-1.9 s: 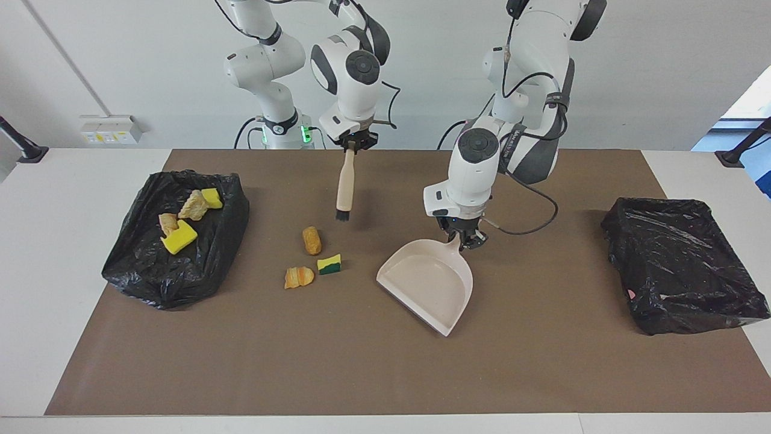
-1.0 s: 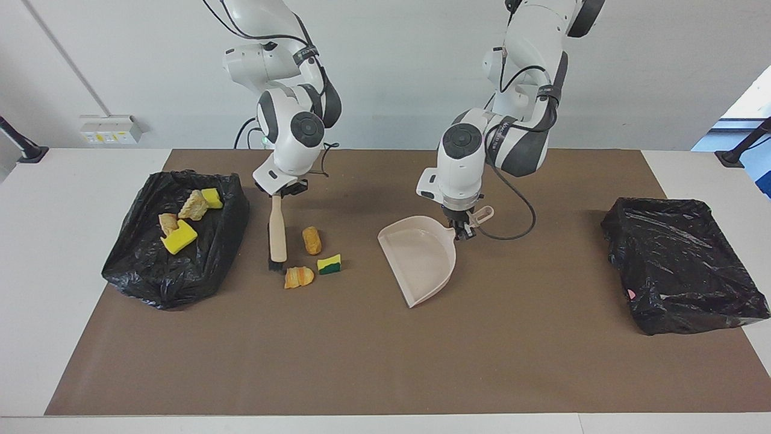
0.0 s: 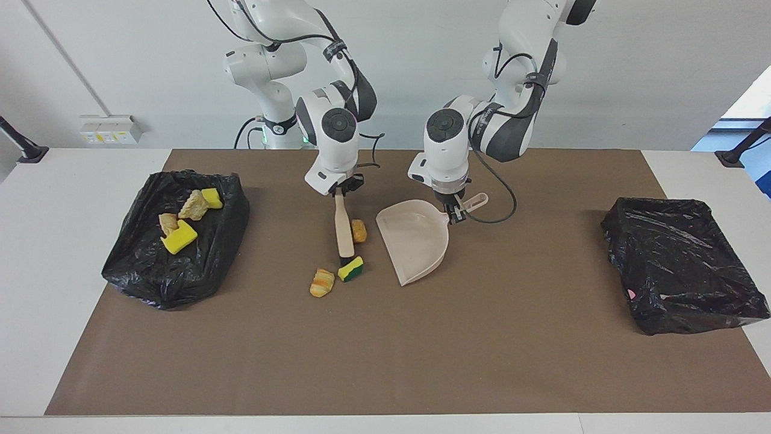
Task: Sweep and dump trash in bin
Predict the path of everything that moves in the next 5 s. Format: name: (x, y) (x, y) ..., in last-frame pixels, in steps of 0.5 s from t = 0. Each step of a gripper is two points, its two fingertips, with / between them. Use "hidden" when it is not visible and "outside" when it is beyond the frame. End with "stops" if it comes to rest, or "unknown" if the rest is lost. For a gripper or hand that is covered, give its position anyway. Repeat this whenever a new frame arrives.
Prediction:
wooden hand brush: (343, 227) (387, 214) (377, 214) (316, 247) (316, 263) (360, 250) (384, 240) (388, 226) (380, 205) (378, 180) (385, 177)
beige dustpan: (417, 237) (420, 235) (421, 235) (423, 236) (424, 236) (424, 236) (424, 236) (426, 237) (437, 237) (473, 236) (520, 233)
brown nugget: (358, 230) (409, 222) (410, 222) (414, 223) (414, 224) (414, 224) (414, 224) (420, 223) (435, 221) (471, 220) (517, 217)
piece of croissant: (322, 283) (322, 283) (322, 283) (322, 283) (341, 275) (377, 261) (418, 249) (444, 242) (454, 244) (491, 244) (541, 241)
yellow-green sponge: (351, 269) (364, 267) (365, 266) (365, 266) (375, 265) (397, 265) (419, 263) (430, 260) (440, 257) (475, 256) (526, 253)
robot's left gripper: (451, 213)/(455, 222) (453, 213)/(458, 222) (456, 214)/(461, 223) (458, 214)/(463, 223) (458, 214)/(463, 223) (458, 215)/(463, 223) (458, 215)/(463, 223) (461, 218)/(466, 227) (468, 221)/(472, 230) (514, 220)/(518, 229) (564, 215)/(569, 225)
robot's right gripper: (354, 193)/(362, 191) (381, 181)/(390, 179) (335, 193)/(344, 192) (273, 223)/(283, 222) (297, 231)/(305, 229) (350, 216)/(359, 214) (392, 198)/(400, 196) (394, 195)/(402, 194) (376, 165)/(385, 165) (376, 145)/(385, 145) (380, 149)/(387, 149)

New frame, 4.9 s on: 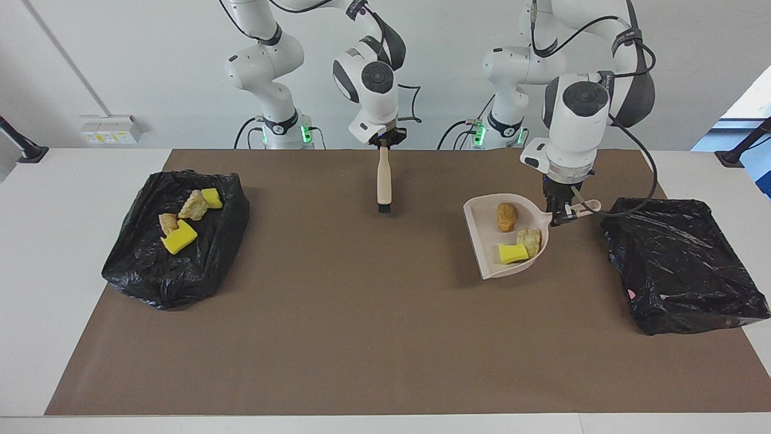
beige dustpan: (508, 233) (547, 233) (618, 228) (686, 226) (719, 229) (738, 236) (757, 228) (755, 219) (711, 230) (658, 245) (616, 255)
brown nugget: (506, 217) (542, 216) (608, 211) (674, 209) (708, 211) (707, 217) (648, 214) (643, 216) hidden hidden (643, 217)
piece of croissant: (529, 241) (569, 240) (644, 235) (715, 234) (745, 237) (718, 245) (656, 242) (649, 241) hidden hidden hidden
yellow-green sponge: (513, 253) (555, 252) (633, 248) (700, 246) (724, 250) (703, 262) (693, 274) stops
robot's left gripper: (551, 216)/(555, 225) (606, 212)/(613, 222) (669, 205)/(678, 215) (741, 200)/(751, 210) outside outside outside outside outside (711, 207)/(723, 217) (624, 217)/(637, 225)
robot's right gripper: (381, 147)/(389, 147) (382, 153)/(390, 153) (383, 157)/(391, 157) (380, 159)/(402, 159) (361, 184)/(391, 184) (325, 208)/(359, 211) (296, 211)/(334, 216) (247, 182)/(286, 192) (227, 163)/(266, 174) (184, 158)/(228, 162) (169, 153)/(213, 155)

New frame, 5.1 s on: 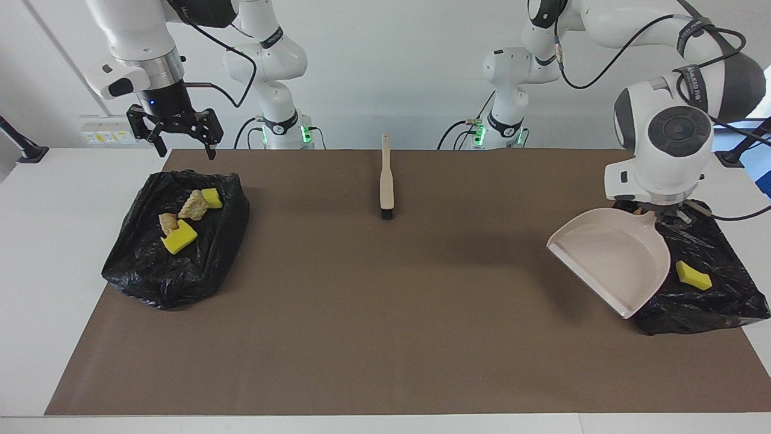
beige dustpan: (613, 256) (528, 270) (481, 276) (446, 279) (409, 289) (387, 294) (380, 294) stops
robot's left gripper: (598, 221)/(611, 227) (540, 225)/(553, 229) (480, 234)/(492, 236) (436, 236)/(448, 236) (399, 247)/(411, 247) (381, 256)/(393, 256) (377, 255)/(388, 256) (374, 255)/(389, 256) (371, 259)/(405, 259) (391, 245)/(428, 247) (456, 221)/(497, 220)
robot's right gripper: (175, 152)/(218, 153) (173, 152)/(216, 154) (174, 143)/(217, 144) (171, 142)/(215, 144) (168, 146)/(213, 149) (166, 146)/(210, 149) (155, 139)/(199, 141) stops

